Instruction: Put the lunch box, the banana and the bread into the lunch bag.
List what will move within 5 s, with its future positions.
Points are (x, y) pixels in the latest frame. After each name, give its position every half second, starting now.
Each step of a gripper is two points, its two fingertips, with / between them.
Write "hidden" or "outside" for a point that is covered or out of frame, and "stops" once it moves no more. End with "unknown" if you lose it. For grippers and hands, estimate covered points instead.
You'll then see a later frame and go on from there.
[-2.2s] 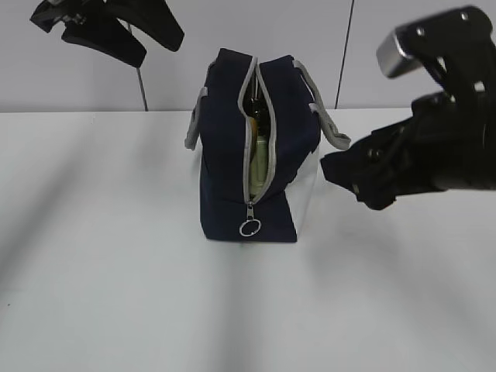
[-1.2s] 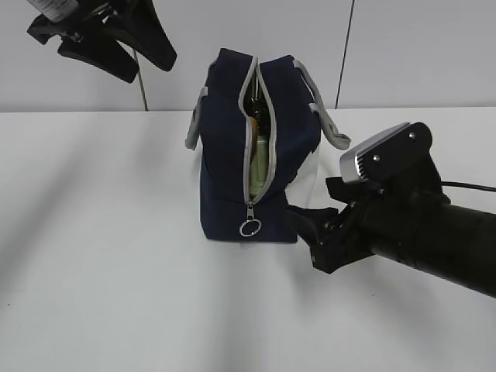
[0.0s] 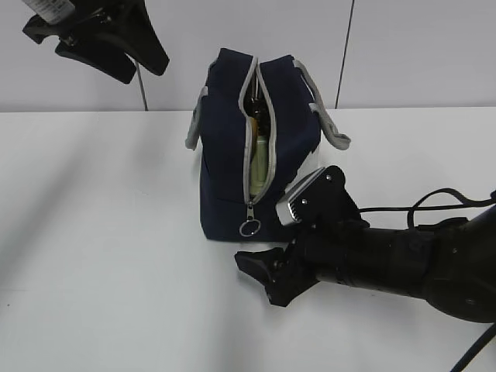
robot's right gripper: (242, 259)/(269, 228) (233, 255)/(259, 224) (228, 249)/(252, 223) (240, 229)/(246, 224) (245, 233)/(249, 230) (245, 230)/(249, 227) (248, 234)/(252, 230) (247, 233)/(251, 229) (248, 230)/(248, 230) (253, 223)/(253, 223) (252, 208)/(252, 208)

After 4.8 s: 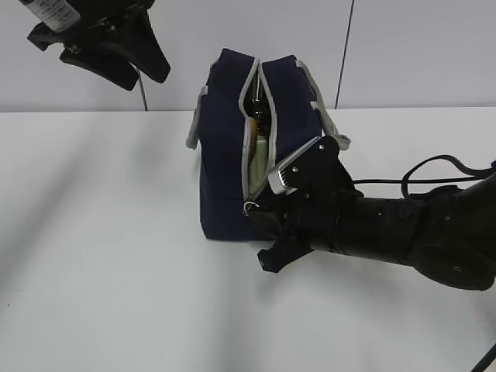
navy and white lunch bag: (256, 147) (256, 146) (253, 146) (246, 145) (243, 144) (244, 143) (246, 142) (249, 141) (252, 139) (254, 140) (256, 141)
robot's left gripper: (138, 82)/(163, 76) (138, 82)/(163, 76) (138, 82)/(163, 76) (139, 80)/(163, 75) (138, 69)/(160, 66) (164, 87)/(184, 84) (174, 101)/(192, 100) (181, 106)/(198, 105) (192, 97)/(207, 97) (207, 105)/(216, 104) (215, 113)/(215, 113)
robot's right gripper: (254, 214)/(254, 214) (248, 190)/(248, 190) (241, 147)/(241, 147) (220, 115)/(220, 115) (222, 87)/(222, 87) (236, 66)/(236, 66) (241, 62)/(241, 62) (249, 43)/(249, 43) (255, 42)/(255, 42) stops

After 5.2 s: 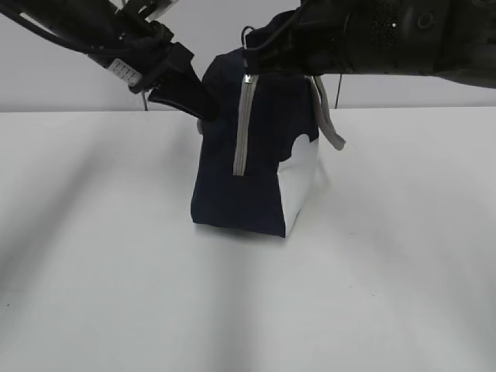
robot's left gripper: (214, 114)/(214, 114) (207, 117)/(207, 117) (207, 116)/(208, 116) (206, 117)/(206, 117) (205, 118)/(205, 118) (204, 121)/(205, 120) (208, 123)/(208, 123) (220, 129)/(220, 129) (222, 132)/(222, 132) stops
robot's right gripper: (256, 42)/(256, 42) (254, 38)/(254, 38) (267, 26)/(267, 26) (263, 25)/(263, 25) (252, 18)/(252, 18) (252, 10)/(252, 10) (278, 7)/(278, 7) (276, 12)/(276, 12) (280, 20)/(280, 20) (280, 36)/(280, 36) (280, 48)/(280, 48)

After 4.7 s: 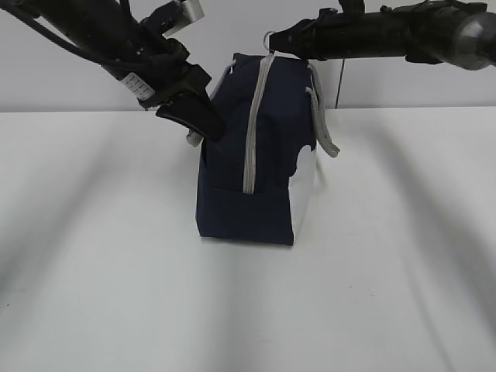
robot's left gripper: (221, 134)/(221, 134) (220, 135)/(220, 135) (220, 136)/(220, 136) (196, 102)/(213, 93) (202, 39)/(221, 23) (225, 51)/(243, 37) (234, 59)/(251, 49) (243, 63)/(247, 60) (250, 61)/(251, 60) (251, 56)/(252, 56) (252, 55)/(253, 54)
robot's right gripper: (280, 42)/(280, 42) (282, 51)/(282, 51) (279, 54)/(279, 54) (276, 63)/(276, 63) (273, 57)/(273, 57) (271, 57)/(271, 57) (271, 57)/(271, 57) (271, 57)/(271, 57) (272, 45)/(272, 45) (273, 38)/(273, 38) (273, 47)/(273, 47)

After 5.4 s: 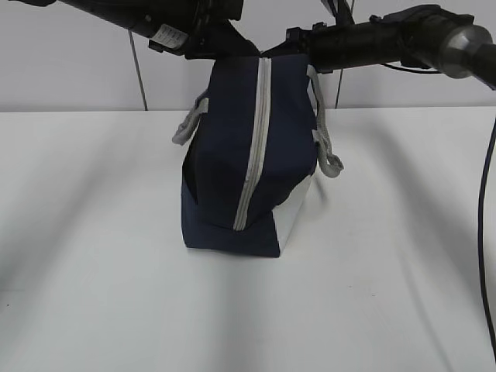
navy and white lunch bag: (250, 154) (250, 156) (247, 161) (217, 162) (209, 162) stops
robot's left gripper: (250, 54)/(251, 53) (250, 55)/(251, 55) (251, 55)/(252, 55) (212, 59)/(213, 58) (196, 78)/(211, 70) (138, 68)/(167, 53) (106, 57)/(133, 45) (92, 37)/(124, 28) outside outside/(14, 145) outside
robot's right gripper: (272, 60)/(272, 60) (272, 72)/(272, 72) (269, 43)/(279, 48) outside outside outside (233, 13)/(243, 27) (236, 34)/(242, 42) (254, 38)/(261, 46) (330, 75)/(341, 79) (385, 108)/(397, 113)

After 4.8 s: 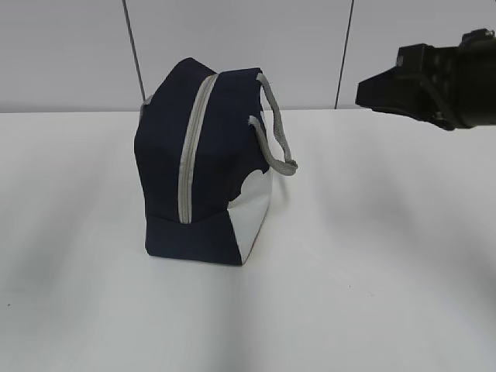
robot's right gripper: (359, 97)/(371, 100) (400, 124)/(412, 131) (413, 138)/(426, 144) (454, 139)/(468, 145) (478, 155)/(492, 162) (468, 166)/(483, 171) (476, 201)/(493, 203) (488, 215)/outside outside outside outside

